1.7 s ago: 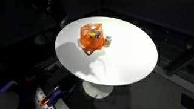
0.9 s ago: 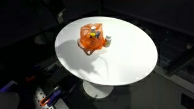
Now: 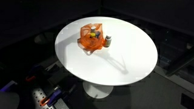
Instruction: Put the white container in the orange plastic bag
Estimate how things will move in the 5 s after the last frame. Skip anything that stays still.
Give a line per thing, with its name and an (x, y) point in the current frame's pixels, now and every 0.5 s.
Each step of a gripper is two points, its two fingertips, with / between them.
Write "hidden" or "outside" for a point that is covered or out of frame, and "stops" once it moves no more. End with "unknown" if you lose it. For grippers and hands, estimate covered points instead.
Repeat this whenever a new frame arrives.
gripper: outside (91, 1)/outside (103, 11)/(85, 5) (103, 10)/(85, 5) (112, 7)/(95, 3) (120, 19)/(106, 15) (121, 27)/(109, 23) (120, 28)/(109, 23) (118, 32)/(107, 28) (116, 37)/(106, 33) (114, 39)/(107, 37)

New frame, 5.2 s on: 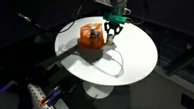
white pill bottle: (110, 40) (111, 37) (110, 26) (97, 22) (91, 23) (89, 26) (88, 30) (89, 33) (88, 37) (88, 38) (88, 38)
gripper: (113, 38)/(108, 37) (115, 35)/(110, 33) (113, 23)/(108, 22) (100, 17)/(94, 16) (90, 19)/(84, 19) (89, 24)/(83, 23) (91, 27)/(85, 26) (92, 29)/(87, 29) (91, 34)/(86, 34) (93, 33)/(85, 33) (102, 29)/(89, 27)

